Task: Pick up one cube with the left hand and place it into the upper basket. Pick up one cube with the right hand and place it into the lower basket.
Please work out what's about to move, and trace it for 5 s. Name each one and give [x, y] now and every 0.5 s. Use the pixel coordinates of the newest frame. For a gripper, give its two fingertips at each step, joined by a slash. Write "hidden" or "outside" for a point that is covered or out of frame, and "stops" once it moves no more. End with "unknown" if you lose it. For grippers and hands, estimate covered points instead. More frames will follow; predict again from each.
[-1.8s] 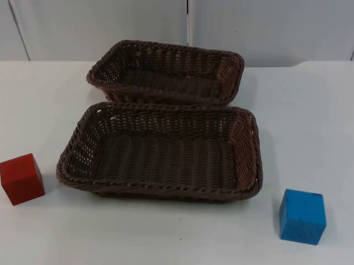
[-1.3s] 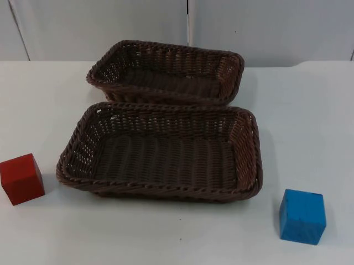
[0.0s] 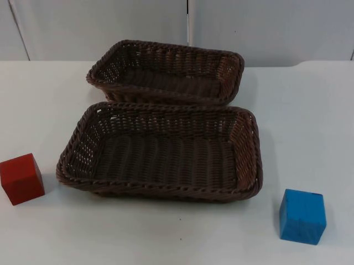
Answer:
left gripper: outside outside [13, 72]/[0, 72] [29, 100]/[3, 94] [44, 130]/[6, 121] [52, 149]/[7, 140] [51, 158]/[5, 150] [49, 165]/[2, 158] [47, 171]/[1, 166] [49, 182]/[1, 180] [48, 197]/[1, 193]

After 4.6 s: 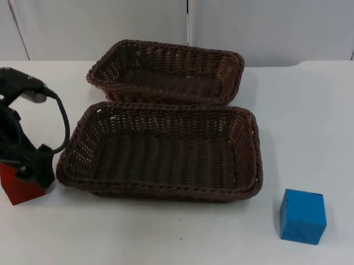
red cube: [22, 179] [22, 179] [21, 180] [19, 181] [11, 167] [6, 126] [12, 111] [15, 103] [18, 79] [48, 51] [105, 50]
left gripper: [50, 184]/[2, 182] [48, 200]/[1, 196] [43, 199]/[3, 190] [38, 196]/[4, 184] [32, 181]/[0, 169] [29, 135]/[1, 126] [37, 118]/[7, 108] [41, 109]/[11, 100] [44, 85]/[14, 76] [72, 57]/[44, 49] [125, 55]/[102, 47]

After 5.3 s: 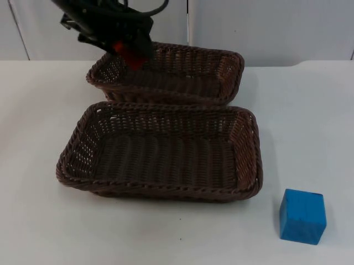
red cube: [133, 51] [155, 56] [158, 67] [160, 72] [167, 72] [169, 71] stops
left gripper: [150, 55]/[130, 47] [172, 57]/[153, 50] [173, 69]/[155, 61] [174, 74]/[155, 64] [175, 73]/[151, 57] outside outside outside outside outside outside

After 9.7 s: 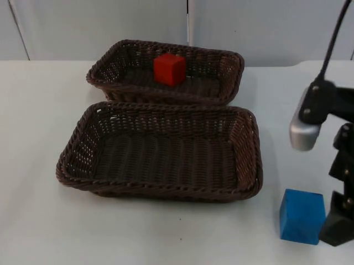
blue cube: [303, 216] [303, 216] [303, 216] [305, 208] [317, 165] [330, 115] [323, 115] [304, 133] [211, 132] [171, 133] [170, 152]
right gripper: [326, 241]/[335, 177] [312, 241]/[321, 186] [297, 241]/[307, 195] [291, 230]/[301, 193] [301, 184]/[311, 152] [308, 132]/[320, 104] [300, 130]/[313, 103] [281, 146]/[295, 119] [192, 143]/[207, 119] [155, 141]/[170, 122] [153, 160]/[170, 141]

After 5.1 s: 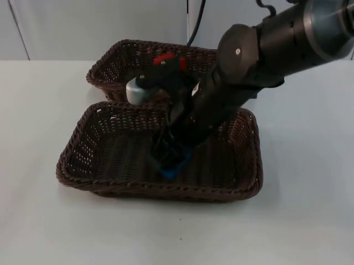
right gripper: [154, 165]/[171, 145] [154, 139]/[178, 119] [154, 113]/[184, 93] [154, 88]/[191, 67] [169, 79]/[205, 63] [183, 70]/[218, 59] [206, 66]/[240, 52] [263, 79]/[293, 36] outside outside outside

